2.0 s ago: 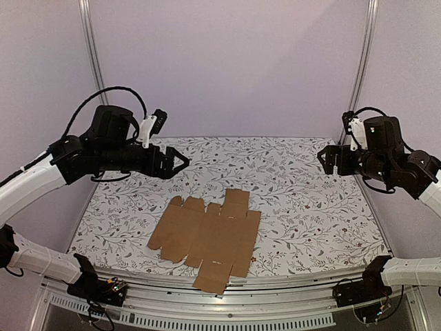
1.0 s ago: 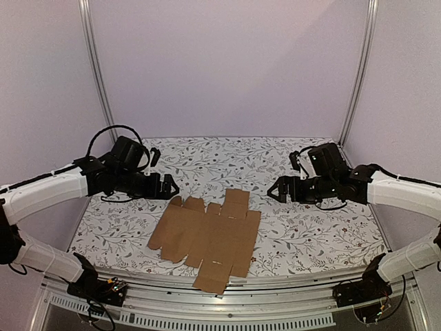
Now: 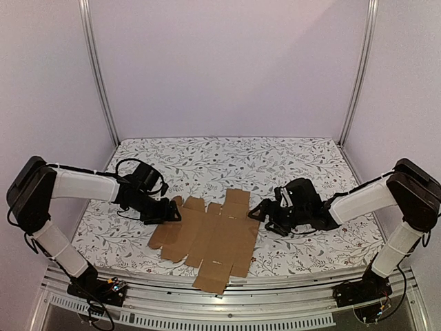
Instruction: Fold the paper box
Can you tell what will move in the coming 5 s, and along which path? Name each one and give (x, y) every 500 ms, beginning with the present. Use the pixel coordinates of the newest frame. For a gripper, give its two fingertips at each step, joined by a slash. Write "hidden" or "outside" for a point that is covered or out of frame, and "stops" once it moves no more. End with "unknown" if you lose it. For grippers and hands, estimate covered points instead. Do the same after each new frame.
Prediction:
brown cardboard box blank: (208, 236) (210, 234) (211, 234) (211, 234) (212, 234) (211, 233) (207, 226) (218, 205) (251, 191) (259, 206) (255, 214)
robot's left gripper: (163, 222)/(180, 219) (166, 220)/(182, 217) (167, 219)/(183, 216) (167, 219)/(182, 216) (167, 219)/(182, 216) (166, 219)/(181, 217) (154, 195)/(174, 192) (148, 175)/(168, 170) (148, 182)/(168, 178) (151, 184)/(171, 180) (180, 171)/(181, 171)
robot's right gripper: (249, 215)/(265, 227) (245, 214)/(258, 227) (240, 218)/(248, 229) (245, 224)/(249, 232) (249, 228)/(251, 232) (248, 228)/(249, 228) (242, 214)/(242, 214) (249, 180)/(249, 180) (267, 161)/(267, 161) (255, 172)/(255, 172) (245, 184)/(245, 184)

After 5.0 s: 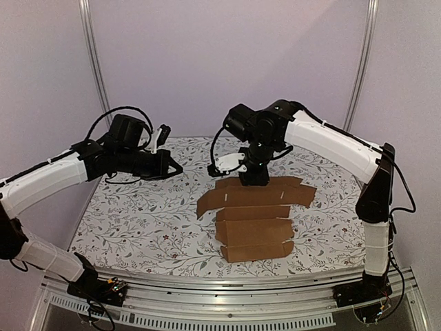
brown cardboard box blank: (255, 214) (251, 221) (243, 223) (234, 223) (228, 225) (225, 225) (225, 226) (226, 227) (227, 232) (230, 234) (231, 231)
robot's left gripper: (182, 171)/(182, 171) (207, 178)/(207, 178) (213, 186)/(213, 186) (216, 186)/(216, 186) (217, 188)/(217, 188) (219, 185)/(219, 185) (194, 178)/(194, 178) (182, 195)/(182, 195) (176, 189)/(176, 189) (178, 185)/(178, 185) (191, 187)/(191, 187)
robot's right gripper: (245, 184)/(245, 184) (241, 192)/(241, 191) (238, 191)/(238, 191) (233, 187)/(234, 186) (231, 190)/(231, 190) (229, 189)/(229, 189) (232, 188)/(232, 188) (233, 190)/(233, 190) (236, 197)/(236, 197) (241, 197)/(241, 197) (243, 193)/(243, 193)

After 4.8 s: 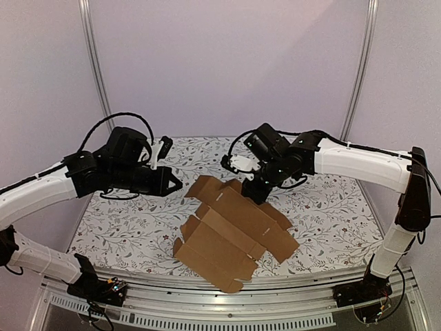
brown cardboard box blank: (232, 231) (230, 231) (229, 235) (226, 231) (224, 225) (224, 226) (224, 227) (231, 223) (244, 228) (251, 232) (250, 234)
robot's left gripper: (182, 186)/(182, 186) (199, 193)/(199, 193) (196, 186)/(196, 186) (196, 197)/(196, 197) (197, 205)/(197, 205) (202, 208)/(202, 208) (204, 210)/(204, 210) (186, 203)/(186, 203) (166, 193)/(166, 193) (186, 204)/(186, 204) (199, 212)/(199, 212)

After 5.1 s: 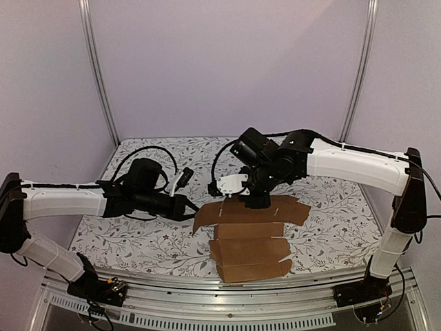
brown cardboard box blank: (250, 234) (251, 236) (250, 237) (249, 240) (251, 246) (254, 250) (253, 250) (247, 245) (243, 239) stops
robot's left gripper: (201, 213)/(201, 213) (204, 217)/(207, 218) (204, 224)/(209, 225) (202, 229)/(209, 231) (204, 231)/(210, 233) (205, 232)/(211, 235) (206, 235)/(212, 238) (204, 234)/(211, 237) (198, 230)/(207, 234) stops
robot's right gripper: (241, 200)/(241, 200) (240, 201)/(240, 201) (240, 201)/(240, 201) (237, 205)/(237, 205) (236, 209)/(236, 209) (237, 213)/(236, 213) (236, 214)/(236, 213) (232, 205)/(232, 205) (228, 205)/(228, 205) (226, 209)/(226, 209) (225, 209)/(225, 209)

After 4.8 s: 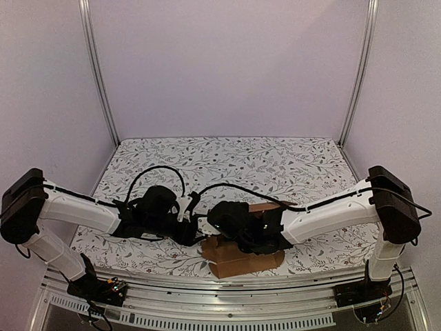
robot's left gripper: (196, 230)/(207, 236) (192, 233)/(204, 240) (196, 231)/(208, 238) (194, 227)/(209, 235) (200, 221)/(214, 229) (205, 218)/(219, 227) (206, 218)/(215, 223) (205, 213)/(210, 215) (204, 210)/(205, 210) (209, 204)/(210, 204) (212, 211)/(212, 211)
robot's right gripper: (226, 209)/(226, 209) (227, 211)/(227, 210) (227, 209)/(227, 208) (227, 208)/(227, 208) (226, 207)/(226, 206) (226, 207)/(226, 206) (227, 206)/(227, 206) (226, 203)/(226, 202) (221, 207)/(224, 198) (222, 211)/(229, 193) (212, 202)/(224, 178)

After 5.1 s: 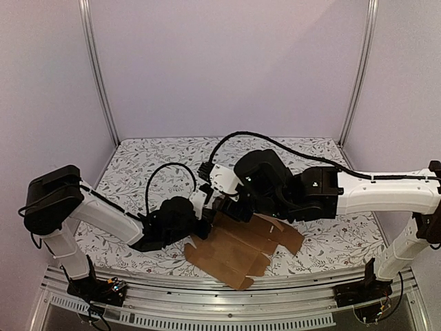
robot's left gripper: (214, 211)/(214, 212) (222, 213)/(222, 213) (225, 214)/(226, 215) (224, 218)/(226, 219) (224, 218)/(227, 220) (226, 216)/(230, 219) (227, 217)/(228, 218) (228, 217)/(228, 217) (228, 217)/(228, 217) (227, 216)/(228, 217) (225, 215)/(229, 218)
robot's right gripper: (217, 201)/(230, 178) (240, 188)/(248, 182) (234, 188)/(234, 188) (229, 200)/(229, 200) (230, 200)/(230, 200) (231, 200)/(231, 200) (232, 200)/(232, 200) (235, 200)/(235, 200) (233, 196)/(233, 196) (228, 202)/(228, 202) (226, 205)/(226, 205)

